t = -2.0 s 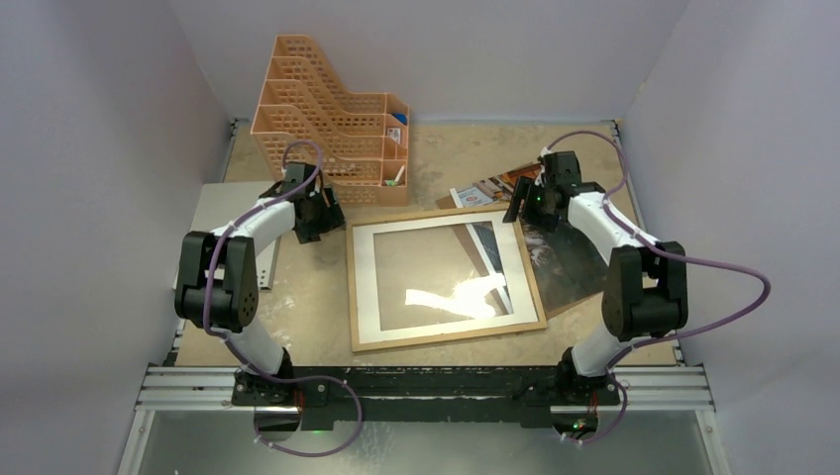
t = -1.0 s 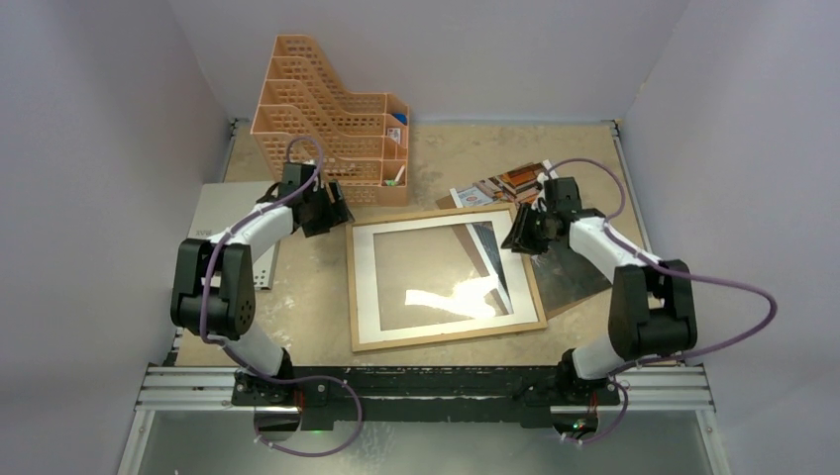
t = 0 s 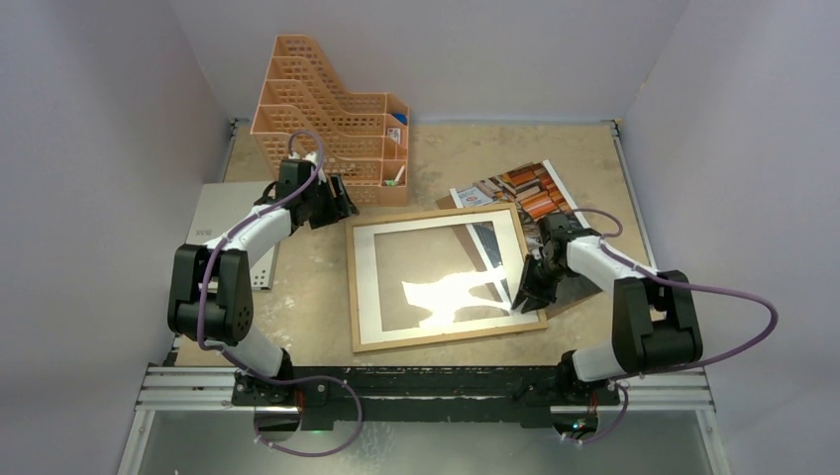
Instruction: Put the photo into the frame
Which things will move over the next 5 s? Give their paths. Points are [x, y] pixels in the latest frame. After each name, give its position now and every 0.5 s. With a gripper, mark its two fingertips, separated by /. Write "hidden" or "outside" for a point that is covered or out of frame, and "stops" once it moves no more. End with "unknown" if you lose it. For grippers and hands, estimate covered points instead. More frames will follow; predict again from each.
robot's left gripper: [337, 219]/[357, 211] [337, 219]/[357, 211] [368, 209]/[389, 208] [381, 199]/[400, 200] [388, 193]/[407, 193] [395, 195]/[414, 196] [403, 196]/[422, 197] [427, 203]/[445, 206] [460, 186]/[477, 187] [509, 202]/[524, 203] [542, 241]/[555, 243]
robot's right gripper: [515, 306]/[522, 309] [514, 243]/[524, 248] [594, 221]/[611, 241] [612, 255]/[623, 280] [613, 255]/[619, 280] [612, 245]/[619, 268] [612, 239]/[621, 260] [609, 232]/[615, 243] [611, 242]/[620, 260] [618, 240]/[625, 255] [613, 236]/[619, 248]

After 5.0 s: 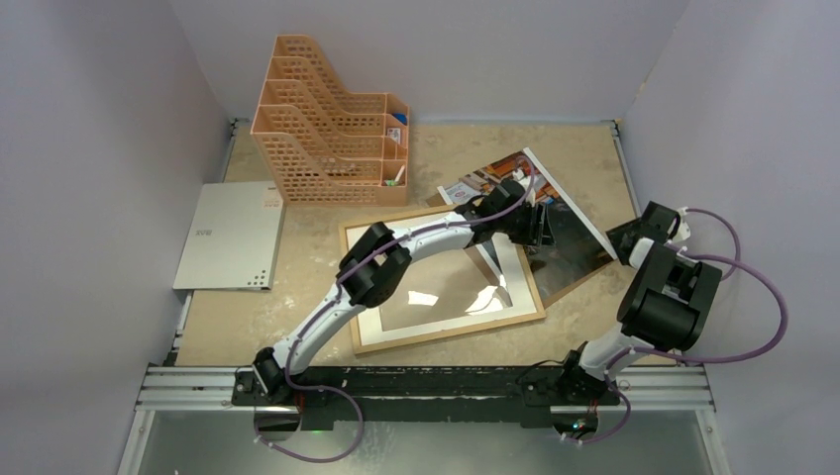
robot's left gripper: [542, 242]/[555, 243] [543, 243]/[555, 245] [542, 243]/[555, 245] [542, 243]/[555, 245] [542, 243]/[554, 245] [542, 243]/[554, 245] [543, 244]/[554, 245] [543, 244]/[554, 245] [540, 243]/[555, 245] [502, 216]/[521, 220] [482, 217]/[501, 222]
robot's right gripper: [613, 236]/[619, 249] [619, 241]/[626, 257] [613, 238]/[618, 251] [617, 245]/[624, 260] [612, 241]/[617, 249] [600, 237]/[608, 252] [617, 244]/[624, 257] [617, 248]/[619, 251] [619, 249]/[619, 249] [618, 214]/[618, 214] [634, 178]/[634, 178]

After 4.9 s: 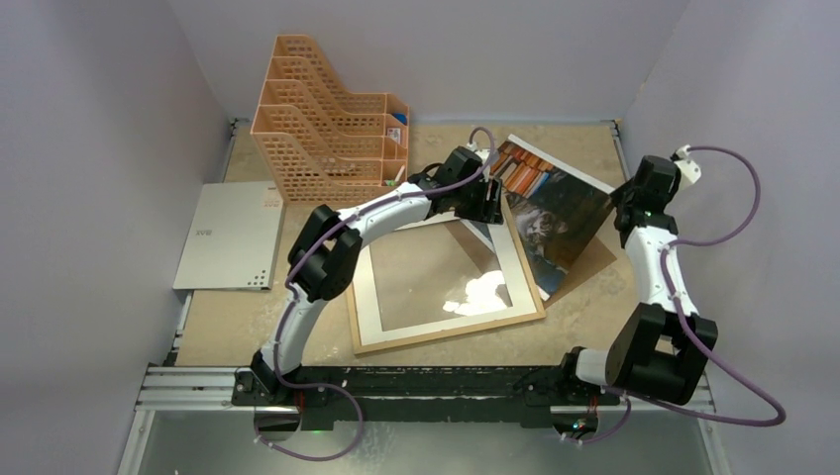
photo of cat and books: [534, 214] [546, 210] [542, 211] [539, 210] [537, 209] [537, 206] [537, 198] [540, 191] [555, 193] [570, 196] [575, 184]
robot's left gripper: [483, 217]/[502, 221] [483, 218]/[502, 223] [529, 203]/[554, 218] [553, 230]/[579, 248] [563, 242]/[592, 261] [554, 253]/[584, 273] [560, 268]/[571, 276] [544, 260]/[546, 261] [540, 243]/[542, 244] [526, 241]/[528, 242] [518, 222]/[520, 223]
robot's right gripper: [626, 193]/[626, 193] [627, 174]/[627, 174] [619, 176]/[619, 176] [610, 171]/[610, 171] [608, 166]/[608, 166] [608, 168]/[608, 168] [610, 168]/[610, 168] [609, 167]/[610, 169] [602, 177]/[624, 209] [605, 167]/[626, 198] [633, 119]/[659, 148]

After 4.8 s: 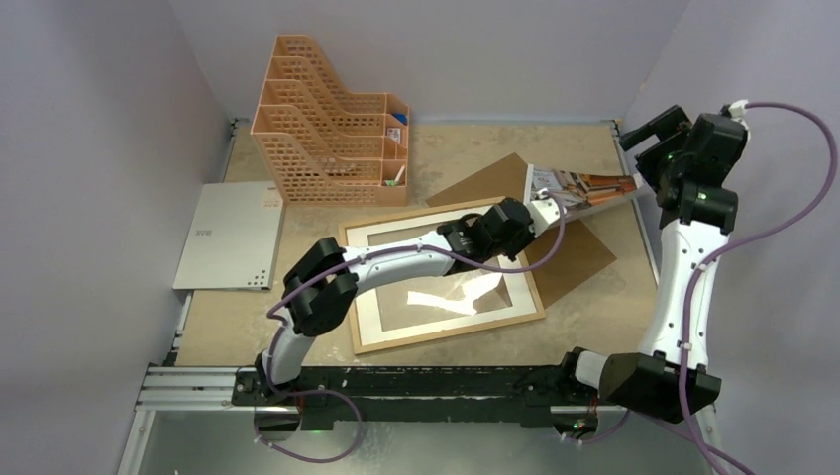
photo of cat and books: [580, 197] [567, 164] [543, 145] [469, 184] [450, 218] [440, 251] [436, 267] stops
robot's left gripper: [523, 232]/[525, 234] [498, 191]/[500, 193] [470, 159]/[472, 159] [404, 188]/[406, 187] [368, 268]/[370, 267] [354, 313]/[356, 313] [369, 303]/[371, 302] [373, 313]/[375, 312] [375, 323]/[380, 320] [356, 316]/[381, 305] [347, 306]/[374, 295]
robot's right gripper: [627, 137]/[650, 169] [617, 111]/[645, 133] [611, 85]/[643, 102] [605, 88]/[630, 108] [562, 166]/[583, 185] [545, 200]/[565, 218] [536, 213]/[556, 230] [535, 219]/[554, 236] [534, 223]/[553, 240] [533, 225]/[553, 241] [529, 230]/[549, 245]

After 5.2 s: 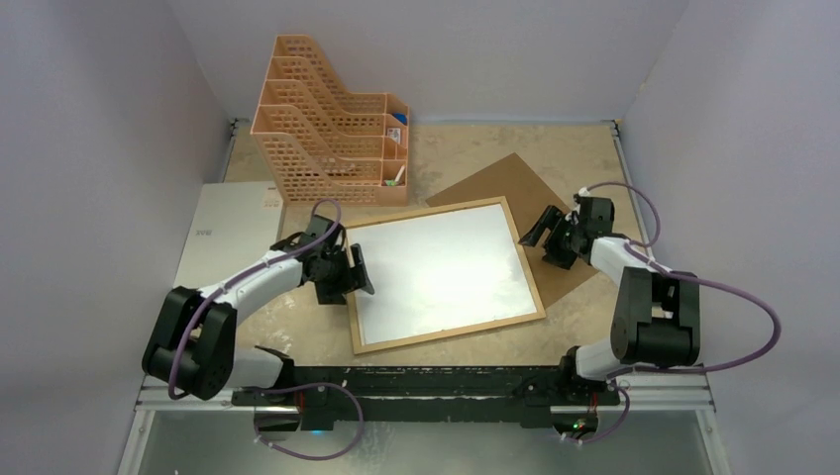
wooden picture frame: [437, 273] [428, 275] [407, 277] [376, 278] stops
photo of cat and books: [437, 273] [428, 275] [407, 277] [376, 278] stops
brown backing board: [521, 232] [521, 232] [521, 232] [521, 232] [520, 229] [525, 218] [535, 203] [535, 202] [535, 202] [534, 211] [532, 220]
robot's left gripper: [345, 300]/[372, 290] [340, 288]/[365, 277] [308, 297]/[336, 288] [282, 280]/[312, 270] [280, 260]/[312, 248] [297, 239]/[327, 226] [350, 206]/[377, 197] [458, 218]/[481, 218] [473, 237]/[497, 235] stops
robot's right gripper: [520, 241]/[541, 256] [494, 246]/[514, 256] [464, 256]/[483, 260] [444, 268]/[465, 274] [443, 252]/[467, 259] [458, 215]/[484, 224] [485, 168]/[511, 179] [566, 160]/[591, 172] [571, 171]/[595, 184] [563, 199]/[586, 214] [566, 219]/[589, 237]

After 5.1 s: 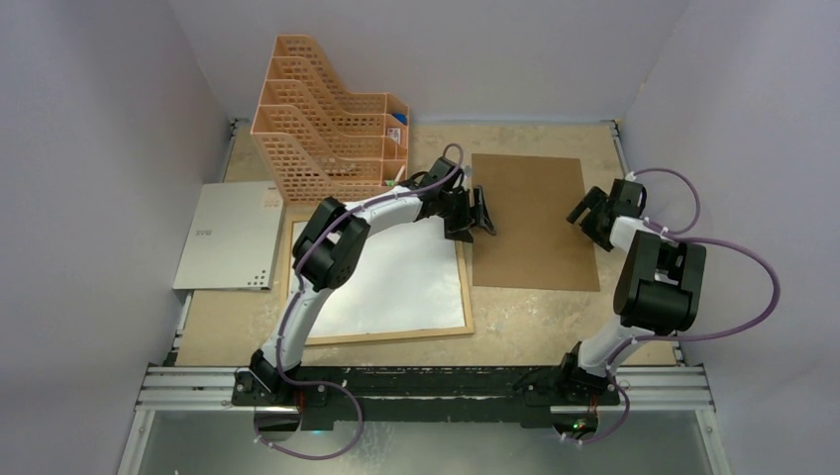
brown backing board: [532, 222] [532, 222] [530, 219] [482, 227] [474, 228] [475, 228] [476, 225] [478, 217] [483, 188] [483, 155] [461, 133]
robot's left gripper: [475, 241]/[496, 233] [478, 242]/[496, 233] [480, 237]/[499, 228] [448, 248]/[469, 239] [410, 248]/[438, 243] [417, 264]/[437, 259] [423, 264]/[439, 255] [443, 239]/[448, 234] [446, 226]/[448, 225] [442, 159]/[443, 160] [417, 131]/[418, 133]
robot's right gripper: [566, 220]/[589, 238] [568, 221]/[590, 239] [566, 219]/[587, 238] [521, 226]/[541, 242] [520, 227]/[539, 244] [518, 228]/[538, 244] [518, 226]/[535, 241] [517, 226]/[534, 242] [518, 225]/[537, 242] [548, 83]/[580, 86] [536, 83]/[569, 62]

